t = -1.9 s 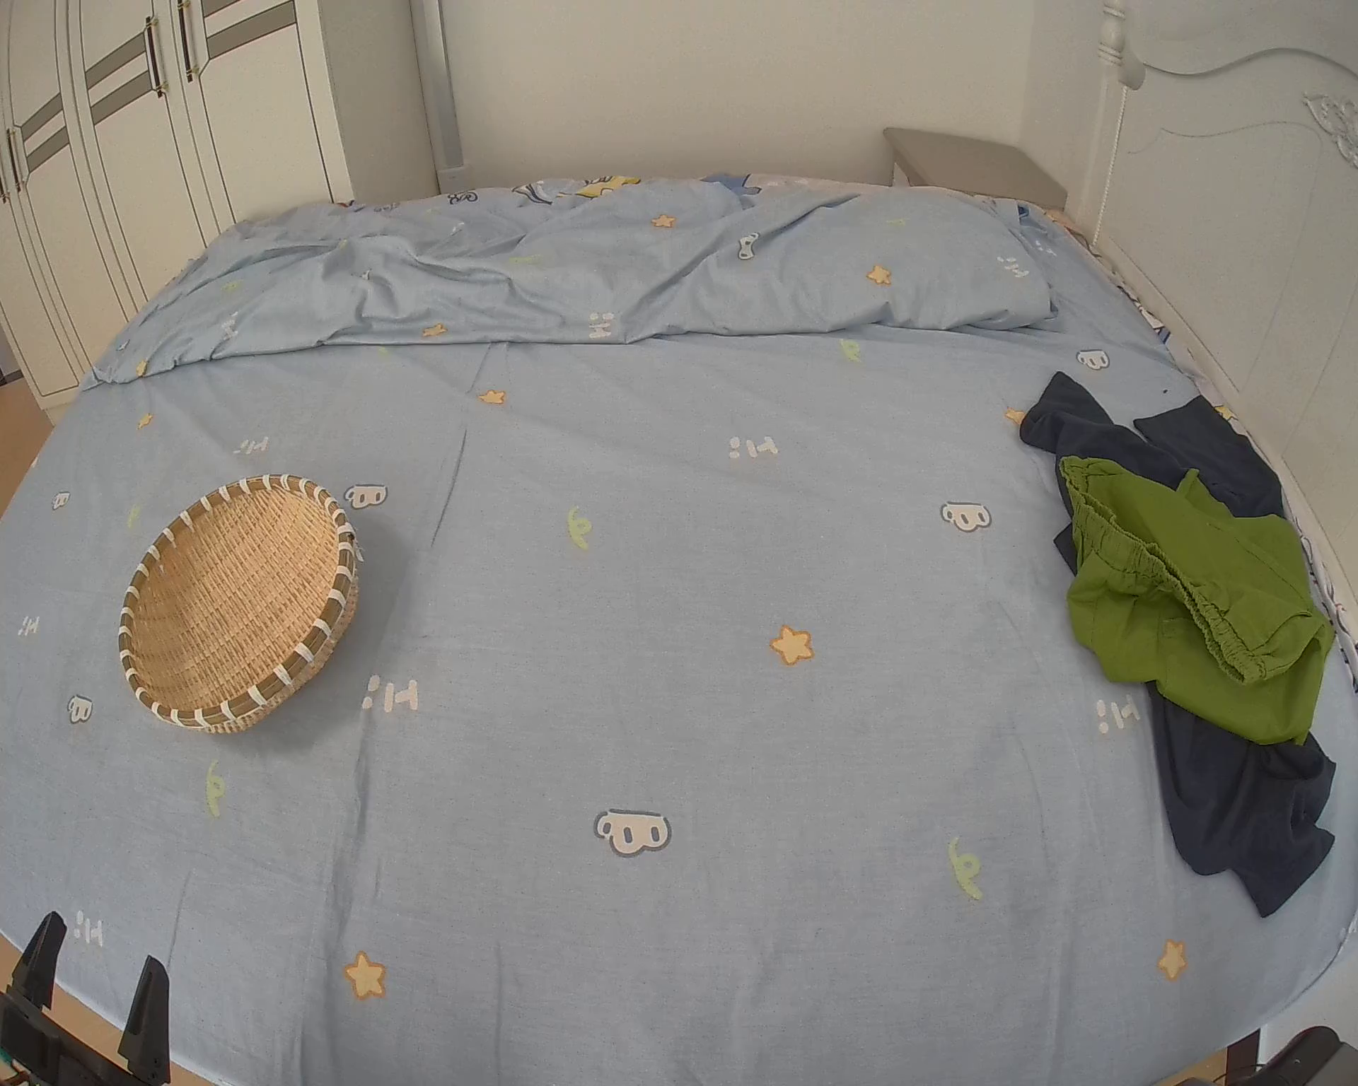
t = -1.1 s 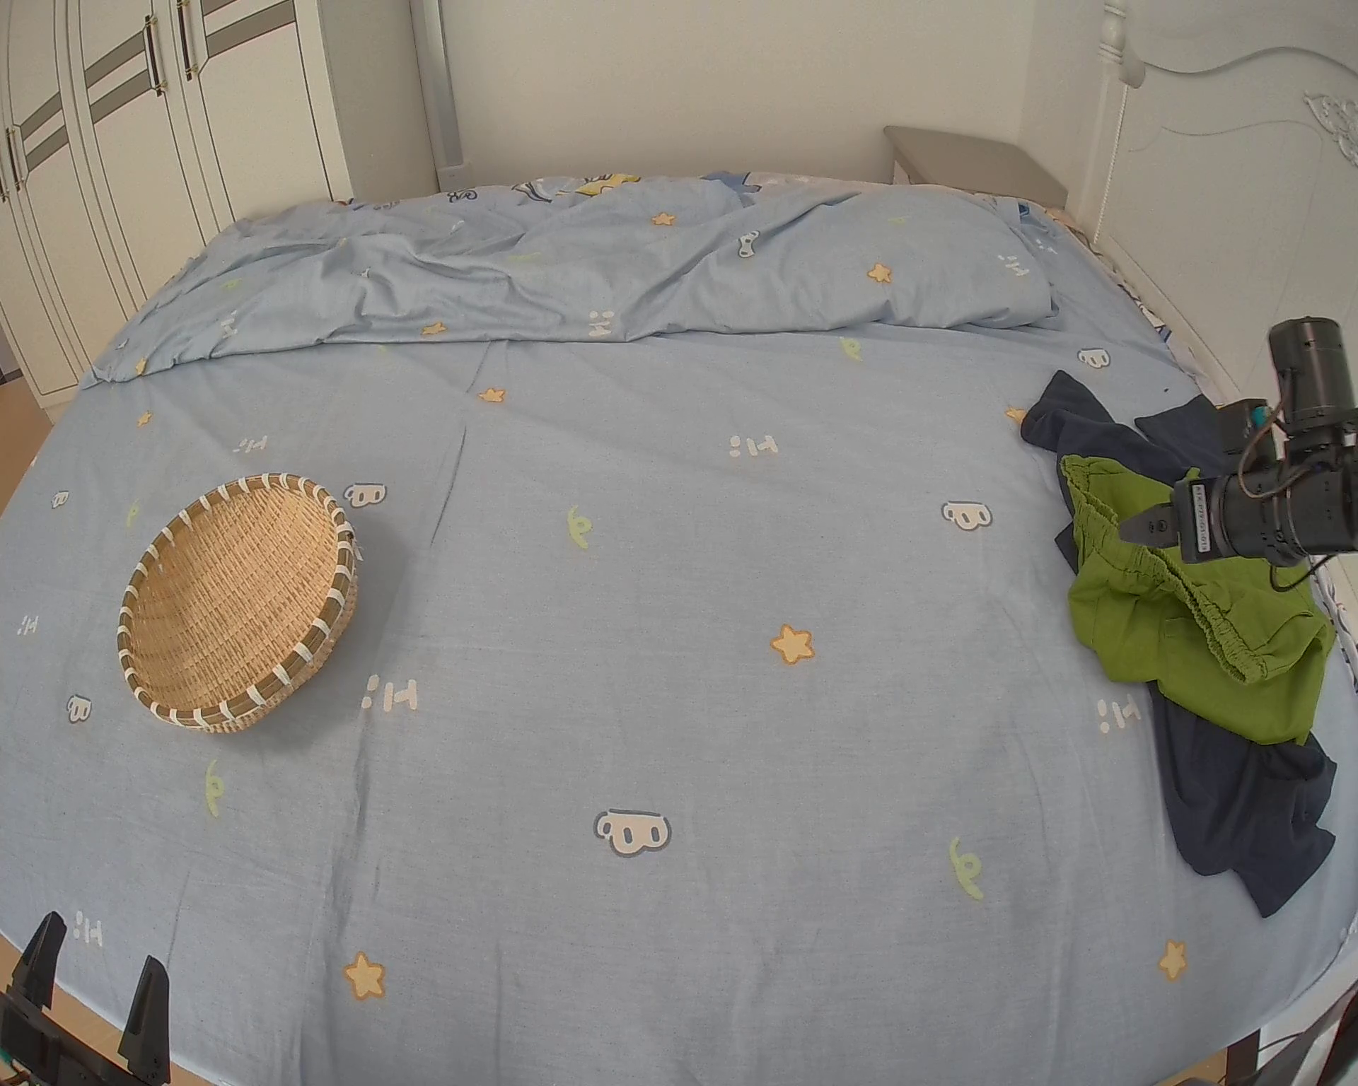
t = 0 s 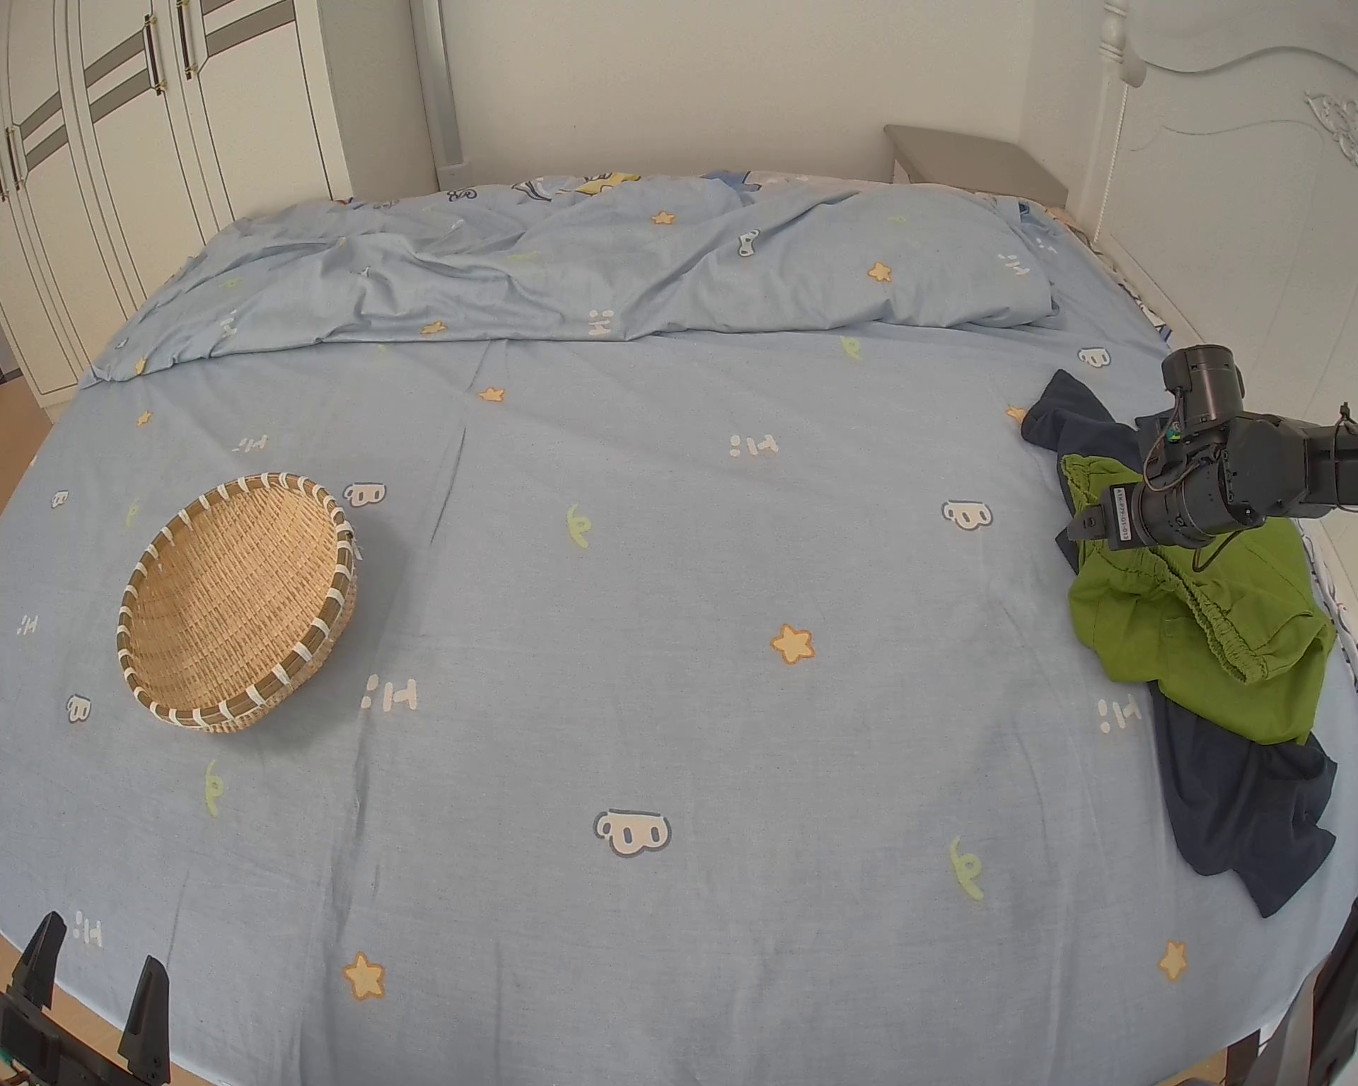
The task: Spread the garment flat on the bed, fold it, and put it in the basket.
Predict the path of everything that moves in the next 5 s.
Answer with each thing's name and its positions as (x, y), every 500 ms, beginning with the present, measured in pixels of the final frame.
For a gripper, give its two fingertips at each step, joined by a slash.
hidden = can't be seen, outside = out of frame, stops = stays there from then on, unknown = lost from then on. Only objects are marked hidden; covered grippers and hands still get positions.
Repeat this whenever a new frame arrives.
green shorts: (1192, 598) (1192, 598) (1202, 570) (1211, 542) (1207, 520) (1152, 522) (948, 573) (796, 732) (781, 738) stops
robot's right gripper: (1068, 535)/(1147, 524) (1073, 555)/(1129, 546) (1102, 535)/(1112, 534) (1128, 440)/(1138, 447) (1166, 355)/(1175, 366) (1096, 291)/(1106, 306) (860, 238)/(874, 252) (577, 519)/(594, 523) (505, 600)/(642, 614) (761, 591)/(861, 620) (944, 674)/(1025, 706)

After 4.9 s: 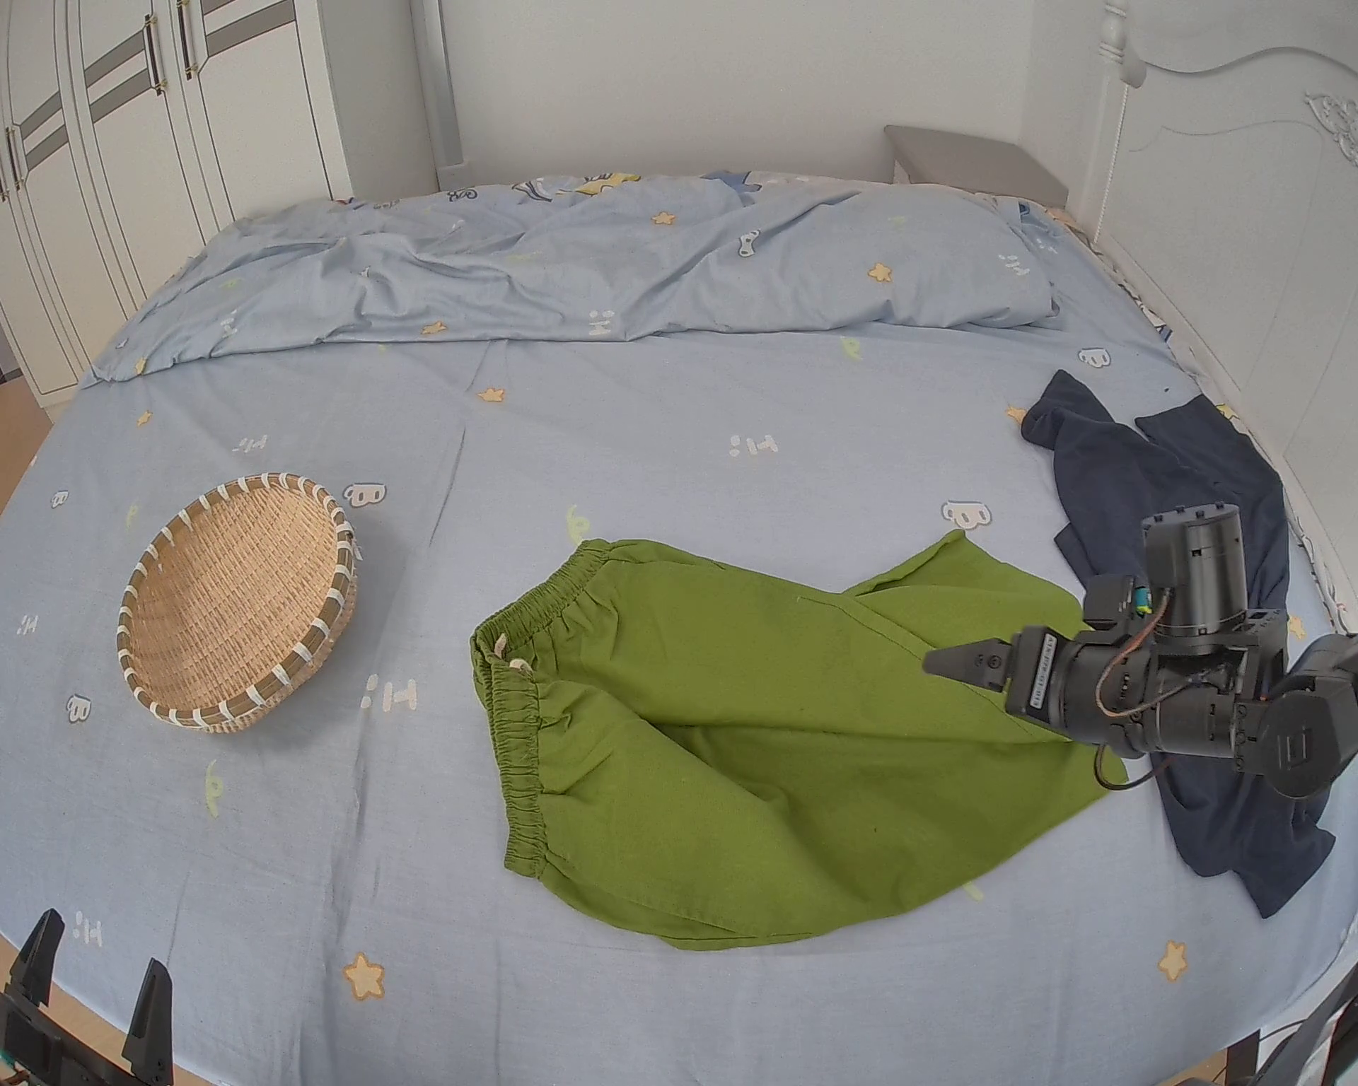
green shorts: (781, 738) (781, 738) (781, 738) (781, 738) (781, 738) (781, 738) (783, 740) (774, 742) (759, 744) (744, 746) (741, 747)
robot's left gripper: (54, 906)/(153, 959) outside/(63, 889) (244, 807)/(297, 840) (433, 820)/(495, 867) (502, 841)/(551, 870) (508, 848)/(556, 873) (529, 877)/(539, 881) (493, 890)/(497, 891) (446, 899)/(449, 900) (407, 899)/(408, 898) (406, 898)/(408, 897)
robot's right gripper: (920, 665)/(1004, 696) (973, 688)/(1048, 721) (998, 680)/(1067, 717) (1017, 668)/(1084, 703) (1056, 628)/(1117, 665) (1061, 623)/(1120, 660) (1060, 624)/(1120, 661) (1059, 629)/(1119, 665) (1065, 734)/(1121, 763) (1070, 801)/(1117, 825) (1046, 818)/(1084, 850)

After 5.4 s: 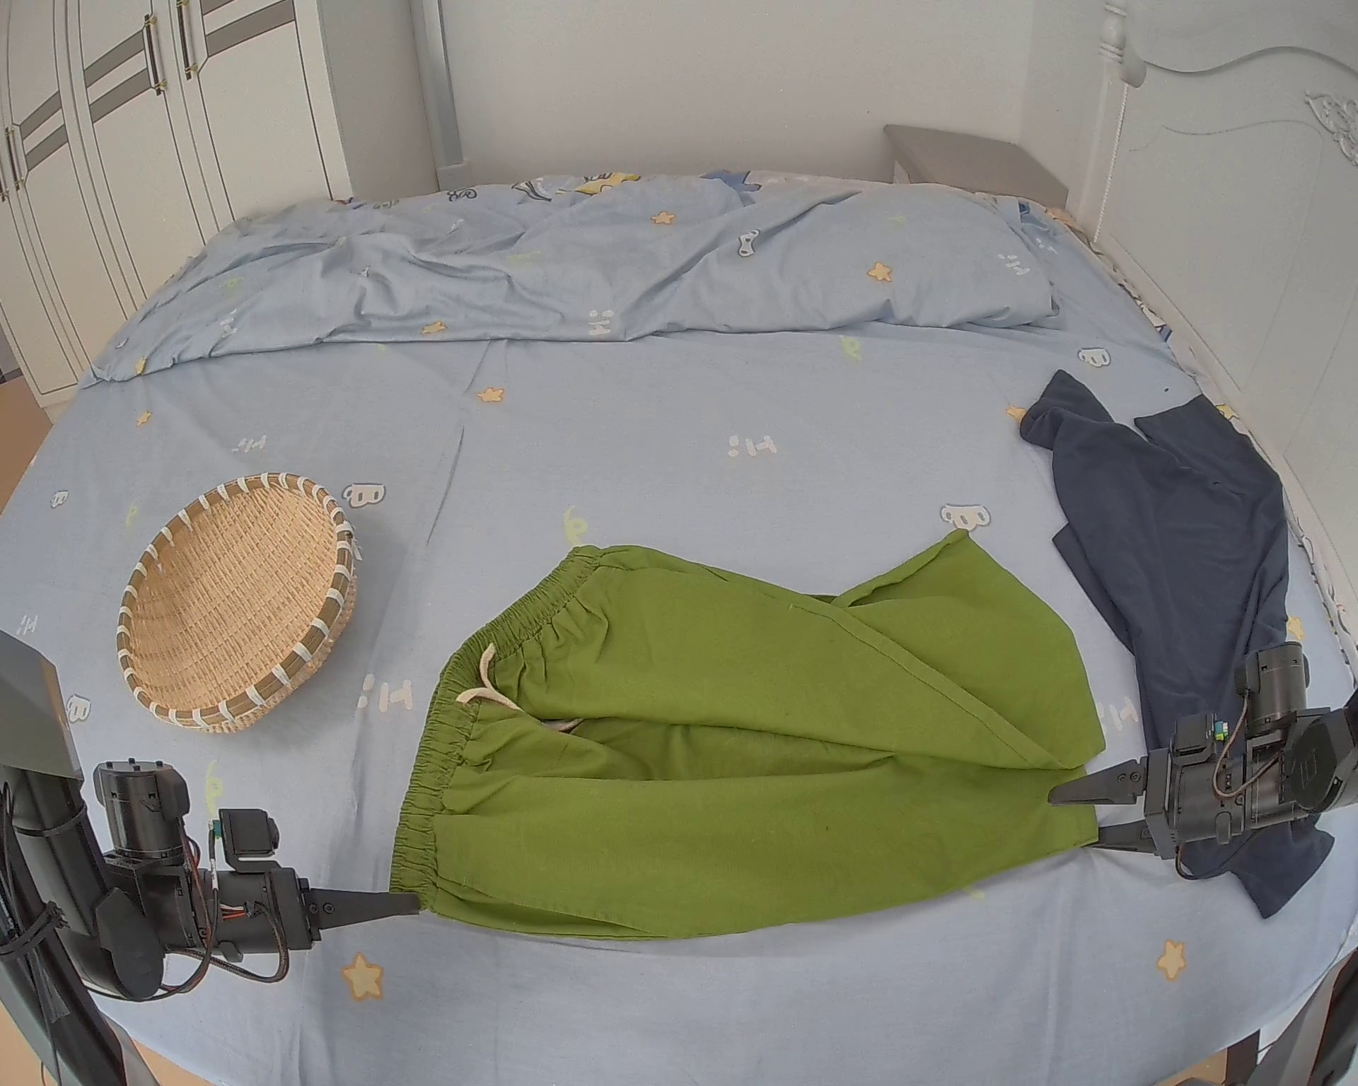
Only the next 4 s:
green shorts: (741, 747) (741, 747) (736, 766) (734, 805) (733, 848) (730, 859) (726, 870) stops
robot's left gripper: (405, 897)/(407, 897) (405, 898)/(406, 898) (387, 916)/(388, 914) (368, 957)/(370, 956) (336, 995)/(339, 995) (323, 999)/(326, 999) (329, 1008)/(333, 1008) (316, 1015)/(360, 1010) (291, 986)/(335, 974)
robot's right gripper: (1047, 798)/(1078, 838) (1064, 818)/(1066, 821) (1077, 829)/(1079, 832) (1086, 929)/(1090, 930) (1068, 975)/(1072, 975) (1058, 1003)/(1062, 1002) (1059, 1013)/(1063, 1012) (1033, 1018)/(1084, 1007) (1065, 963)/(1114, 951)

